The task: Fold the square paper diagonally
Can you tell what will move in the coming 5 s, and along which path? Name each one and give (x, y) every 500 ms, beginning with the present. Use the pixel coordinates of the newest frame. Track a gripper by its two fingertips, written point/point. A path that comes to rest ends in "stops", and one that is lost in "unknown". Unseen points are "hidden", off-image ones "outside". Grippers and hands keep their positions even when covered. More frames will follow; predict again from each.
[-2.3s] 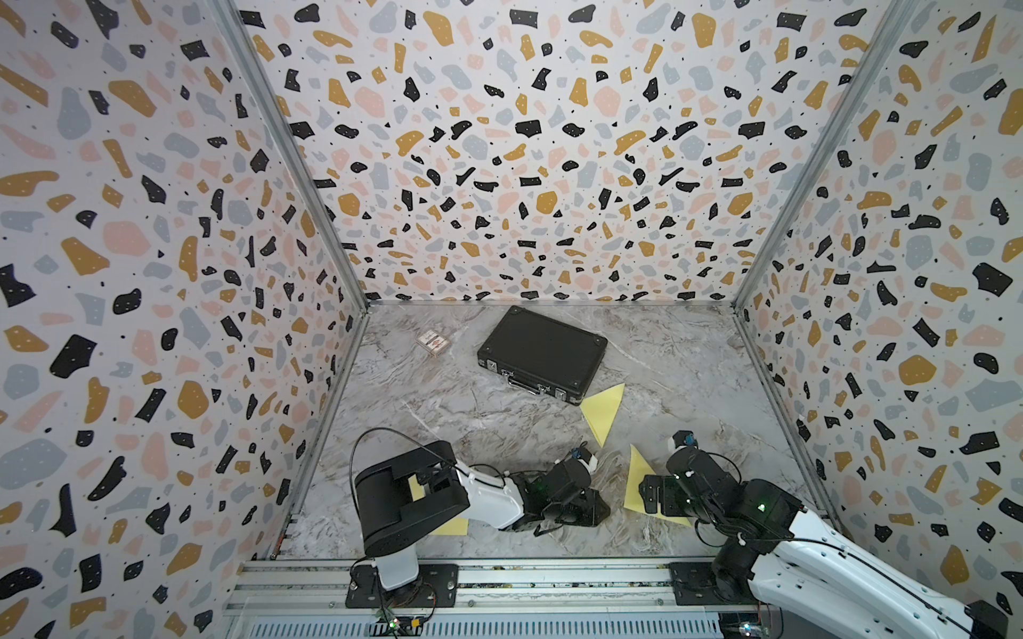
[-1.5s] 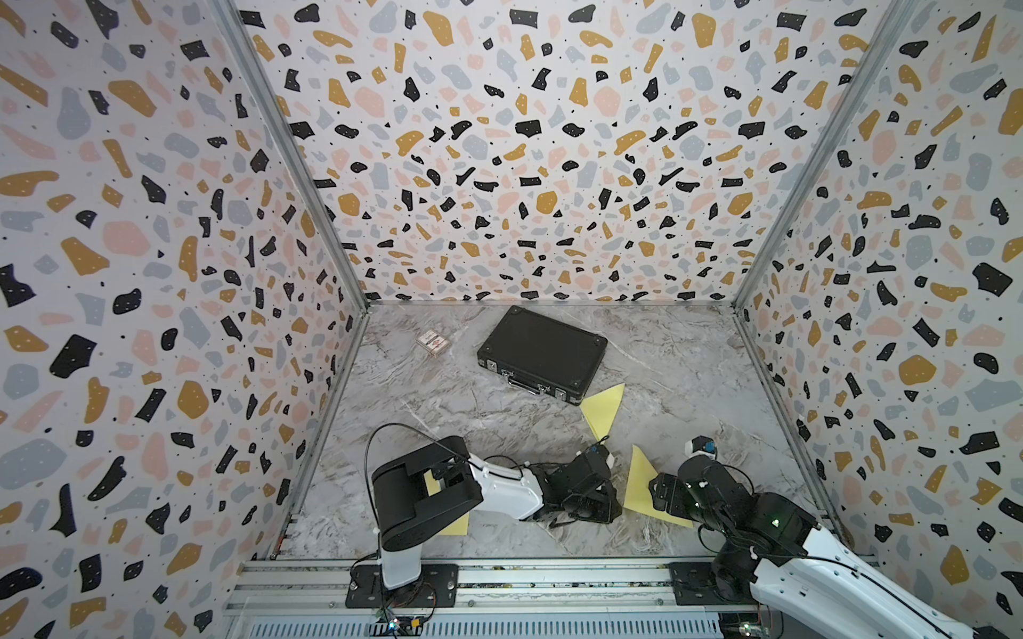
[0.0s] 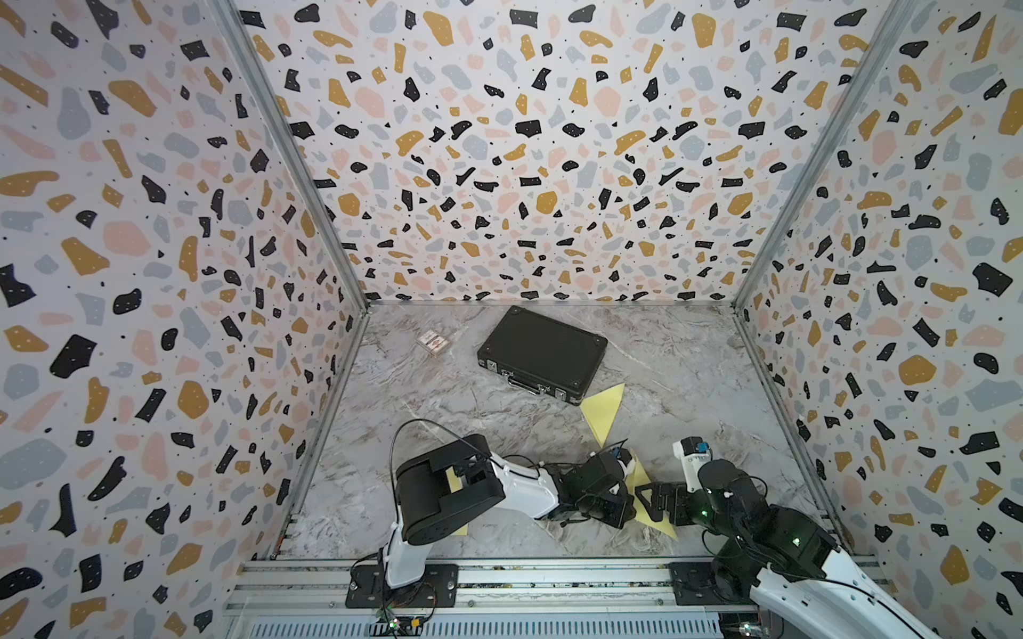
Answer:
yellow square paper: (644, 498) (634, 505) (636, 506) (634, 505) (631, 504) (628, 503) (626, 501) (623, 499) stops
robot's left gripper: (634, 516)/(635, 516) (616, 524)/(617, 525) (607, 525)/(608, 525) (605, 524)/(605, 525) (600, 524)/(601, 524) (598, 523)/(599, 523) (595, 523)/(596, 523) (595, 522)/(596, 522) (593, 522)/(594, 522) (569, 514)/(570, 515) (591, 474)/(592, 474)
robot's right gripper: (636, 490)/(671, 489) (626, 500)/(657, 494) (638, 488)/(677, 484) (649, 489)/(684, 496) (647, 484)/(668, 492) (648, 481)/(660, 485) (646, 481)/(658, 484) (648, 480)/(658, 483) (653, 476)/(654, 477) (658, 483)/(659, 484) (661, 488)/(662, 489)

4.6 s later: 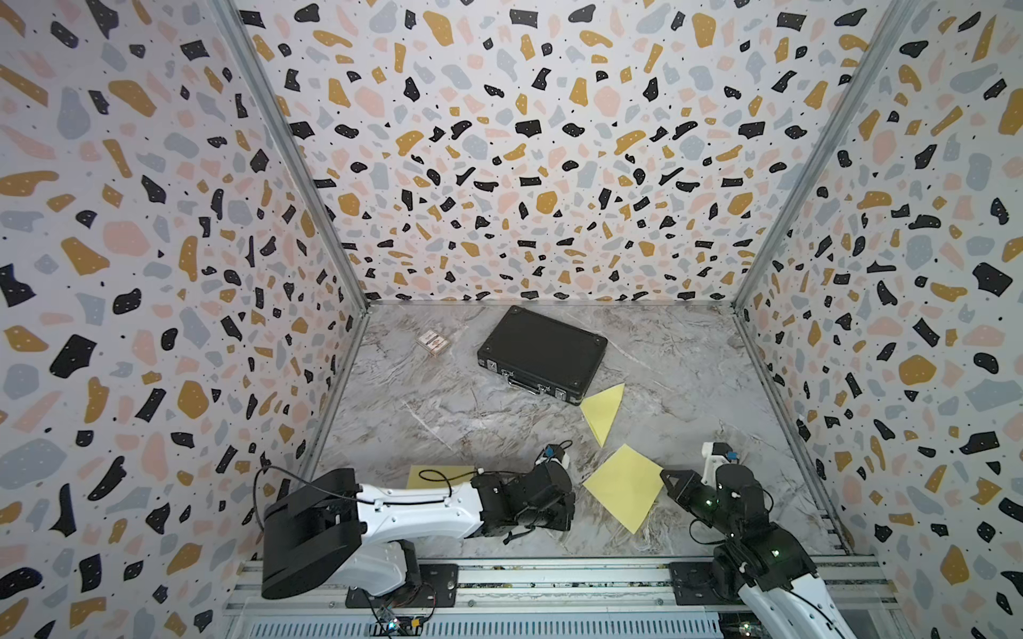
yellow square paper: (625, 487) (620, 495) (612, 497) (610, 499) (606, 503) stops
robot's left gripper: (573, 508)/(574, 508) (590, 476)/(591, 476) (592, 482)/(593, 481) stops
robot's right gripper: (661, 475)/(662, 475) (659, 492)/(659, 493) (648, 489)/(649, 490) (631, 478)/(654, 483) (634, 495)/(659, 504) (631, 500)/(648, 507) (631, 492)/(644, 499) (636, 497)/(645, 501) (639, 497)/(640, 497) (605, 488)/(606, 488) (602, 494)/(603, 495)

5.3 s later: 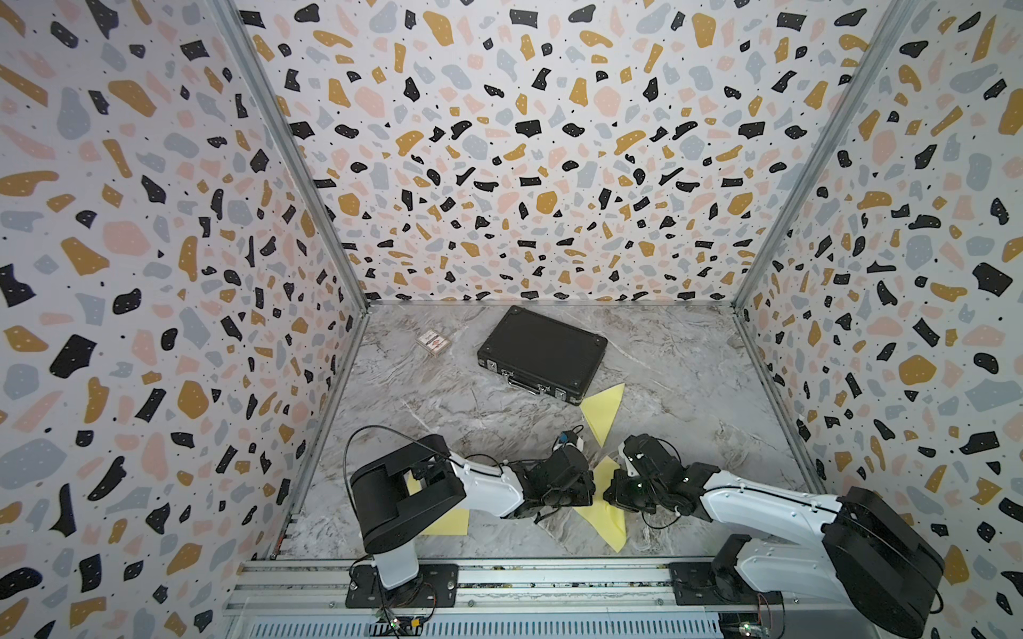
robot's left gripper: (594, 490)/(595, 490) (582, 497)/(583, 497) (570, 509)/(571, 509) (574, 506)/(575, 506) stops

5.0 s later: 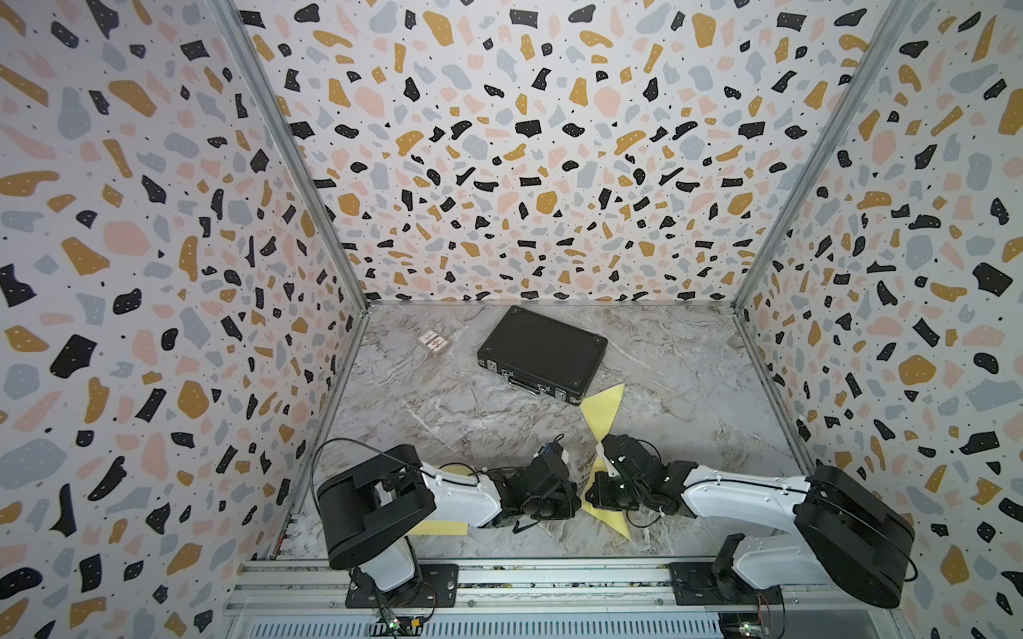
robot's right gripper: (586, 498)/(587, 498) (582, 497)/(587, 498) (578, 496)/(588, 497) (586, 499)/(588, 499) (587, 499)/(588, 499) (587, 499)/(588, 499) (591, 500)/(593, 500) (598, 496)/(601, 496) (616, 499)/(619, 500) (617, 493)/(636, 496) (611, 485)/(628, 491)

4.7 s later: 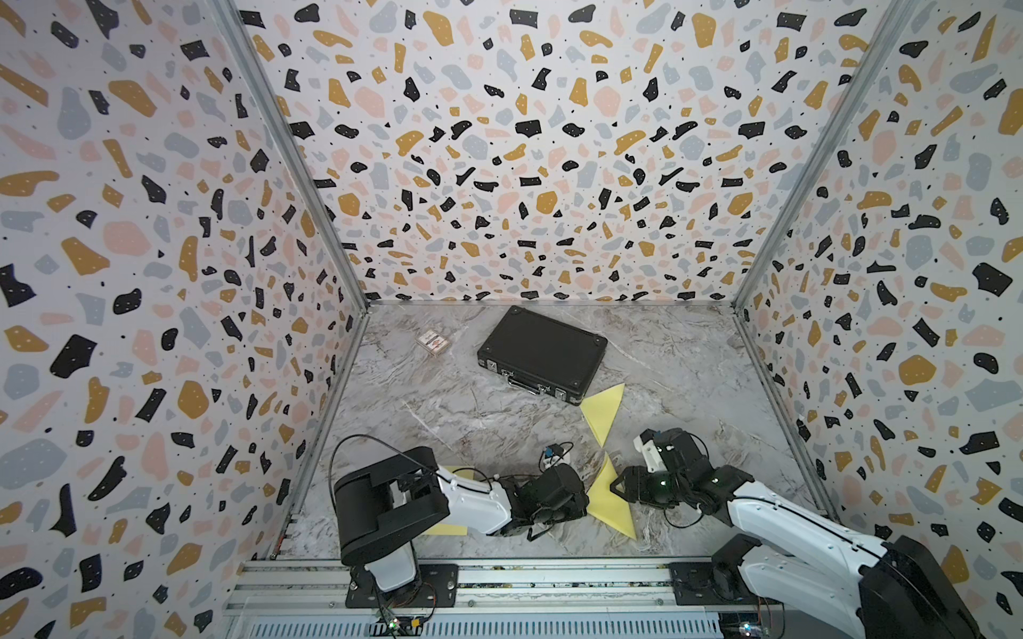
robot's right gripper: (610, 488)/(628, 493) (610, 487)/(625, 493) (601, 484)/(613, 489) (603, 476)/(609, 479) (603, 473)/(604, 473) (599, 465)/(606, 467) (603, 460)/(603, 460) (601, 452)/(604, 452) (600, 456)/(611, 459) (614, 490)/(626, 495) (624, 508)/(628, 510)

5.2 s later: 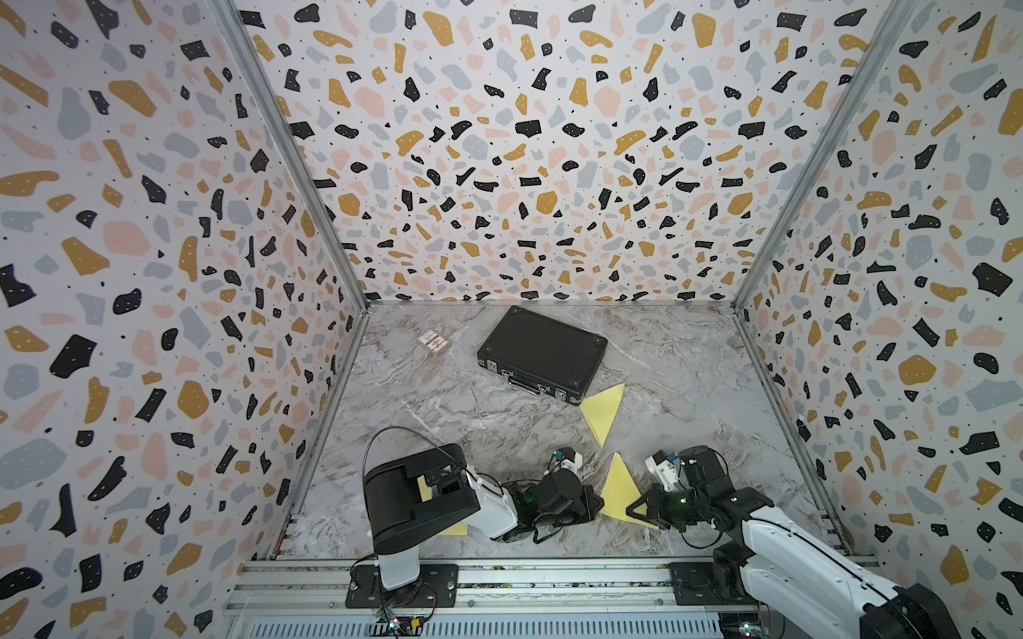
robot's right gripper: (627, 512)/(627, 513) (627, 515)/(636, 519) (629, 513)/(638, 518) (632, 512)/(640, 517) (631, 511)/(634, 513) (622, 497)/(631, 502) (622, 481)/(627, 483) (620, 477)/(626, 480) (620, 485)/(627, 489) stops

